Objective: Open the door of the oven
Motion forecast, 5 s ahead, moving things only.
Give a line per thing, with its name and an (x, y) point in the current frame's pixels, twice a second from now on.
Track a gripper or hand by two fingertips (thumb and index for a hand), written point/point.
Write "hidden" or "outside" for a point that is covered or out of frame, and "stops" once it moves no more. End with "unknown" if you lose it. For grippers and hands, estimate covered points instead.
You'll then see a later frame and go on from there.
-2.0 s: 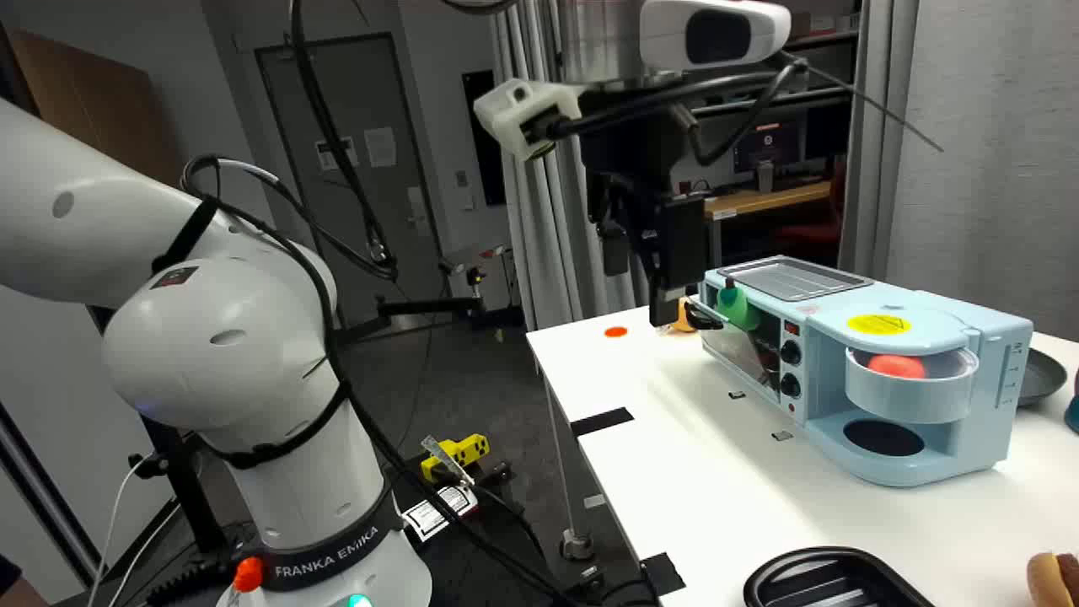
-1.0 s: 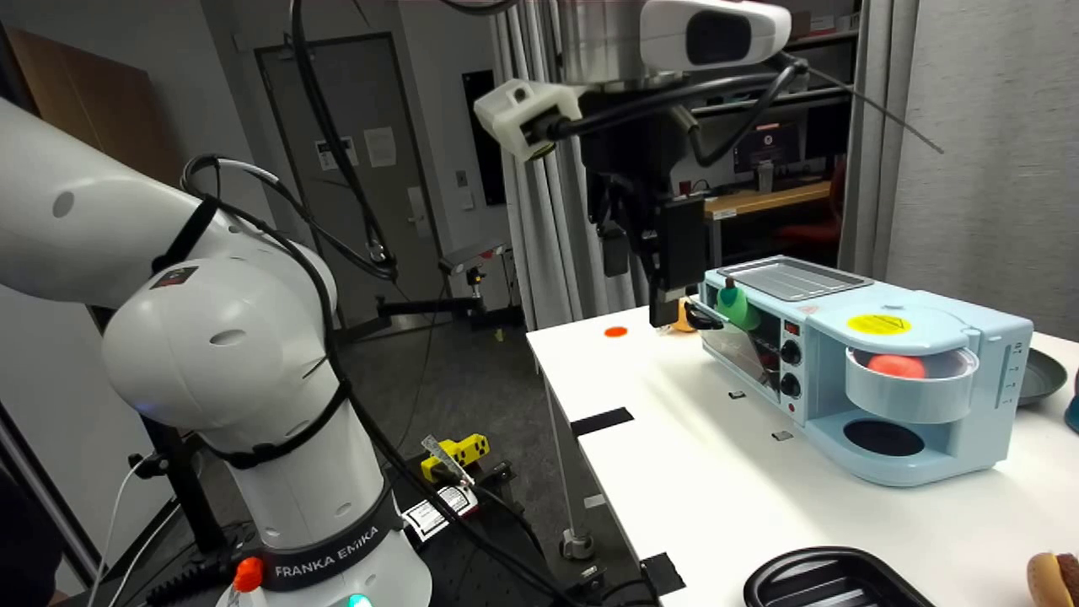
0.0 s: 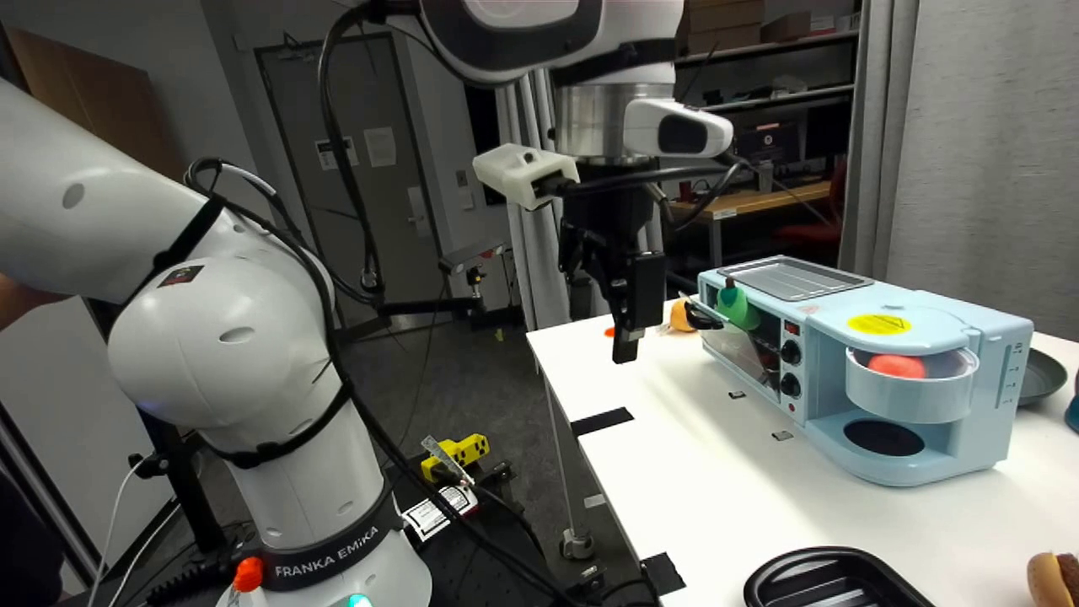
human hand on the left: outside outside outside (47, 332)/(111, 331) (99, 299)/(153, 293) (145, 293)/(179, 292) outside outside (117, 295)/(162, 290) (114, 307)/(162, 302) (156, 327)/(190, 329)
human hand on the right: outside outside outside outside (23, 393)/(35, 411) (20, 395)/(30, 410) outside outside (30, 387)/(33, 405) (66, 364)/(56, 383) outside
gripper: (624, 360)/(583, 321) (627, 383)/(580, 354) (628, 399)/(580, 376) (630, 398)/(583, 375) (646, 372)/(596, 353) (666, 316)/(614, 307) (669, 286)/(619, 279) (679, 274)/(632, 268) (683, 273)/(637, 267) (680, 279)/(636, 270) (692, 277)/(656, 264)

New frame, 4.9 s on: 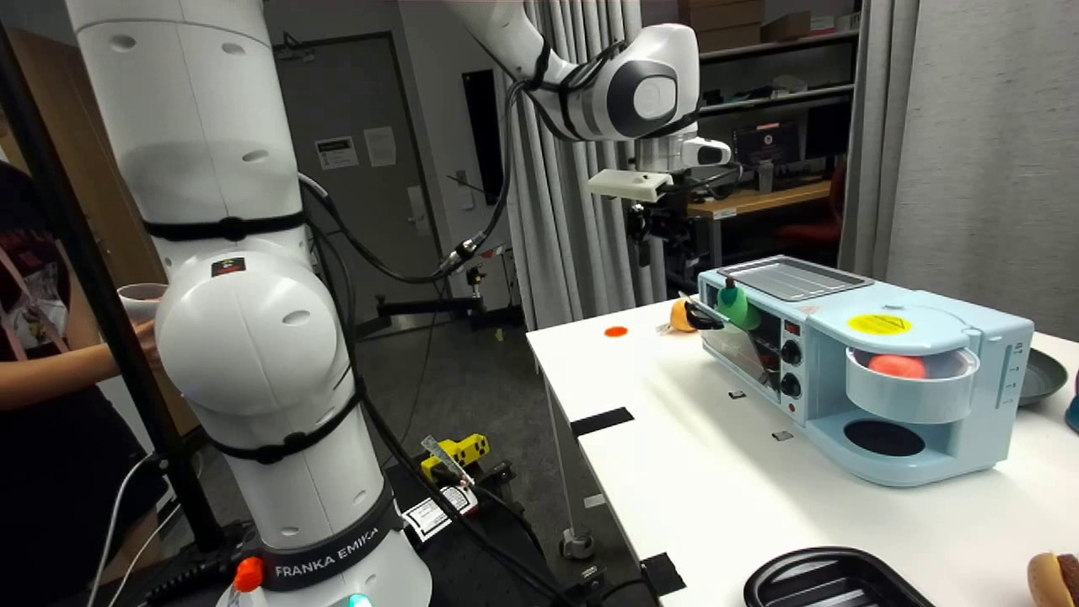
glass oven door with black handle: (732, 346) (732, 346) (732, 346) (732, 346) (732, 346) (734, 345) (734, 345) (726, 350) (717, 356) (713, 362) (711, 369)
human hand on the left: (153, 320)/(189, 322) (161, 344)/(195, 349) (167, 356)/(201, 364) (172, 367)/(203, 380) (175, 378)/(207, 393) (170, 388)/(204, 398) (164, 396)/(200, 403) (151, 398)/(193, 402) (138, 399)/(186, 401) (126, 402)/(173, 405) (114, 406)/(159, 411)
gripper: (687, 278)/(648, 266) (705, 285)/(673, 269) (722, 303)/(694, 286) (735, 307)/(707, 289) (740, 308)/(712, 290) (743, 312)/(715, 294) (737, 322)/(710, 304) (725, 350)/(699, 330) (722, 353)/(696, 333) (705, 365)/(680, 345) (697, 377)/(673, 357)

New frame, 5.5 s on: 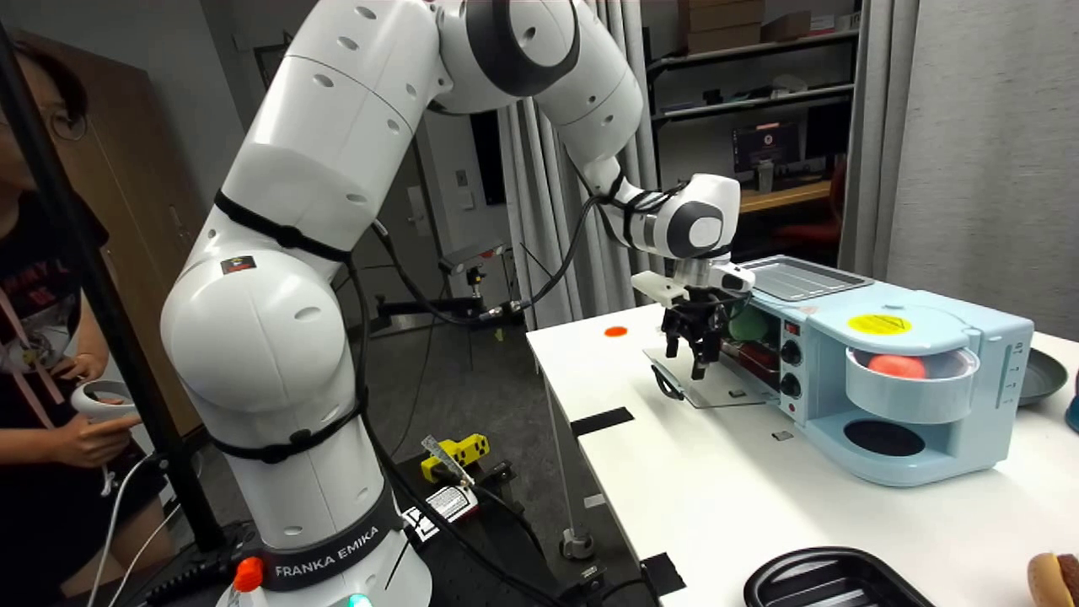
human hand on the left: (101, 410)/(143, 416) (92, 400)/(136, 407) (83, 390)/(128, 397) (79, 382)/(124, 391) (83, 380)/(127, 390) (95, 395)/(134, 405) (111, 410)/(153, 421) (115, 421)/(157, 431) (107, 419)/(147, 427) (99, 399)/(136, 406) (99, 386)/(133, 393)
gripper: (697, 378)/(672, 358) (689, 383)/(667, 363) (687, 388)/(665, 367) (682, 385)/(662, 364) (676, 372)/(657, 351) (676, 369)/(657, 348) (678, 379)/(659, 358) (684, 386)/(665, 365) (685, 389)/(666, 368) (686, 388)/(668, 366) (693, 388)/(675, 369)

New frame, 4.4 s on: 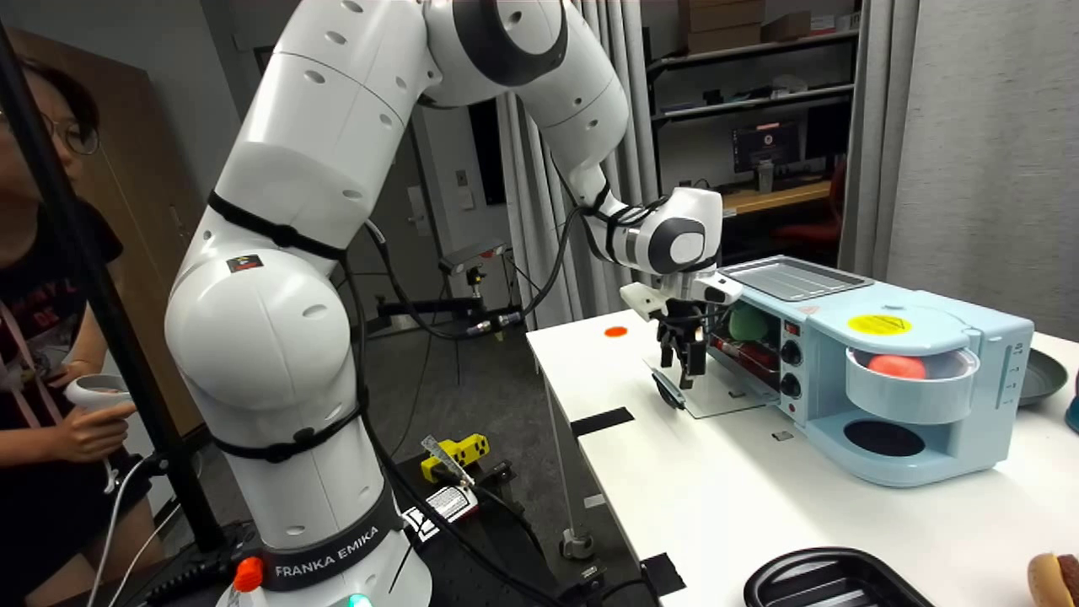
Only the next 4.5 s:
human hand on the left: (99, 401)/(137, 408) (99, 389)/(134, 395) (98, 377)/(129, 383) (91, 361)/(120, 367) (72, 313)/(102, 330) (53, 265)/(84, 292) outside outside outside outside
human hand on the right: (69, 363)/(49, 381) (72, 363)/(55, 381) (76, 362)/(62, 381) (81, 360)/(69, 379) (83, 358)/(69, 376) (85, 355)/(69, 372) (74, 358)/(58, 374) (37, 426)/(63, 447) outside outside
gripper: (686, 389)/(667, 367) (693, 388)/(674, 369) (695, 383)/(676, 366) (694, 368)/(677, 353) (691, 348)/(675, 333) (693, 314)/(677, 300) (695, 282)/(680, 269) stops

